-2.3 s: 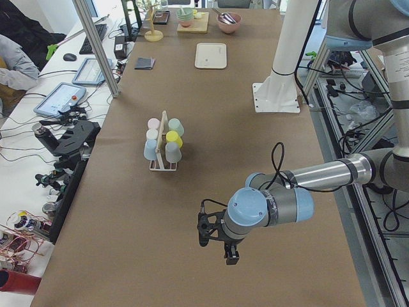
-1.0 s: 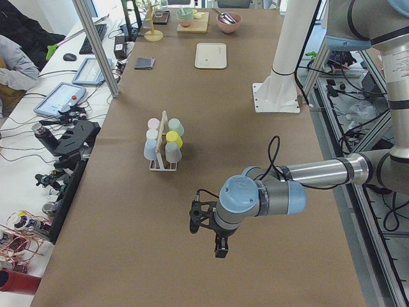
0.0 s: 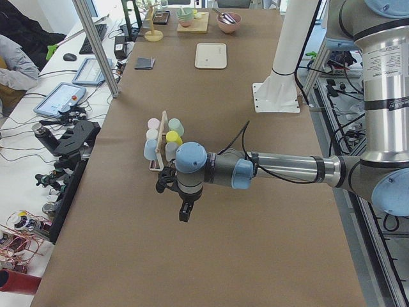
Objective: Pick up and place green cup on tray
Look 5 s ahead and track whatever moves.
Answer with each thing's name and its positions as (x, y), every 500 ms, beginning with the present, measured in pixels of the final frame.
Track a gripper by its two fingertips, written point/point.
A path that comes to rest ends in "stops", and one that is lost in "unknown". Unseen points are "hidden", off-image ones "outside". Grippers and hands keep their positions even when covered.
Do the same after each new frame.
robot's left gripper: (186, 217)/(194, 196) (182, 203)/(192, 185) (174, 167)/(186, 153) (187, 128)/(200, 120) (198, 113)/(214, 109) (183, 112)/(201, 114) (172, 107)/(189, 113) (169, 108)/(182, 115) (174, 109)/(186, 116) (176, 115)/(189, 122) (176, 118)/(188, 125)
robot's right gripper: (198, 6)/(199, 1) (198, 6)/(198, 1) (196, 10)/(197, 5) (198, 21)/(200, 18) (207, 32)/(209, 28) (211, 39)/(212, 35) (211, 44)/(212, 40) (211, 47)/(211, 43) stops

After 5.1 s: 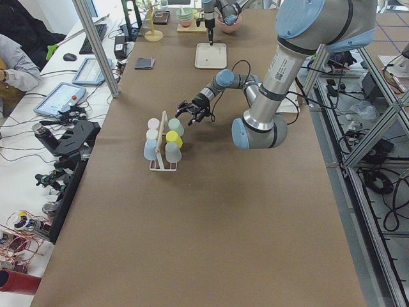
pale green cup: (176, 127) (176, 127) (176, 127) (176, 127) (176, 127) (175, 127) (174, 126) (175, 122) (179, 110) (184, 98) (187, 92)
cream rectangular tray: (211, 56) (211, 56) (210, 56) (208, 55) (202, 51) (196, 47) (188, 57) (183, 67) (183, 77) (184, 87) (185, 92)
robot's left gripper: (176, 118)/(188, 125) (174, 118)/(186, 126) (172, 119)/(183, 127) (171, 119)/(181, 127) (168, 120)/(179, 128) (166, 121)/(177, 130) (166, 123)/(176, 130) (166, 121)/(174, 127) (167, 111)/(176, 117) (174, 97)/(183, 104) (185, 90)/(195, 96)
robot's right gripper: (212, 46)/(212, 44) (212, 47)/(212, 44) (212, 47)/(212, 45) (212, 44)/(212, 44) (207, 38)/(207, 38) (198, 37)/(198, 37) (186, 46)/(186, 46) (185, 54)/(185, 54) (188, 63)/(188, 63) (187, 71)/(187, 71) (189, 76)/(189, 76)

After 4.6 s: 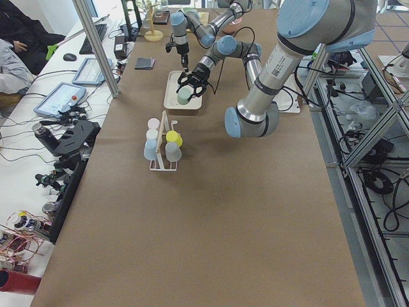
pale green cup: (185, 95) (187, 90) (189, 86) (186, 80) (178, 70) (176, 74) (178, 79) (180, 82) (182, 85) stops
cream rectangular tray: (184, 90) (186, 93) (188, 96) stops
robot's left gripper: (177, 94)/(187, 101) (189, 90)/(198, 95) (192, 90)/(198, 91) (189, 89)/(192, 87) (178, 79)/(182, 75) (176, 83)/(179, 78) (178, 87)/(181, 82) (180, 92)/(182, 87) (182, 94)/(184, 89) stops
robot's right gripper: (187, 73)/(187, 73) (190, 77)/(190, 76) (190, 77)/(190, 76) (184, 67)/(186, 62) (182, 40)/(184, 36) (183, 23)/(183, 18) (188, 8)/(186, 1) (200, 4)/outside (202, 5)/outside stops

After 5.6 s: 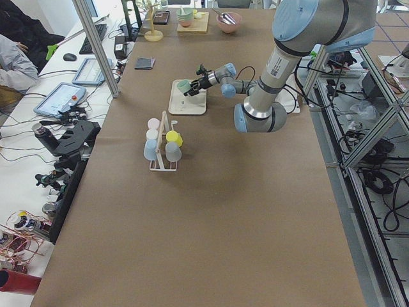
robot's left gripper: (184, 95)/(185, 90) (185, 96)/(186, 90) (186, 96)/(187, 90) (187, 97)/(189, 89) (187, 93)/(189, 85) (187, 87)/(190, 78) (179, 75)/(185, 66) (160, 85)/(168, 76) (140, 114)/(150, 105) (125, 159)/(138, 146) (142, 202)/(149, 182)

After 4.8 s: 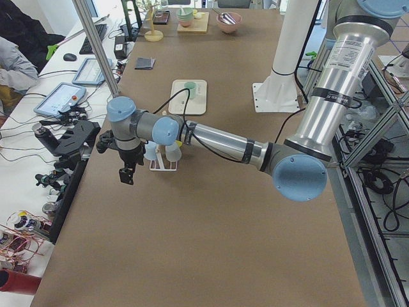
robot's left gripper: (132, 183)/(141, 166) (164, 223)/(168, 200) (174, 231)/(176, 207) (173, 230)/(176, 206) (175, 232)/(177, 208) (177, 235)/(179, 211) (178, 237)/(179, 213) (178, 237)/(179, 213) (178, 237)/(179, 213) stops

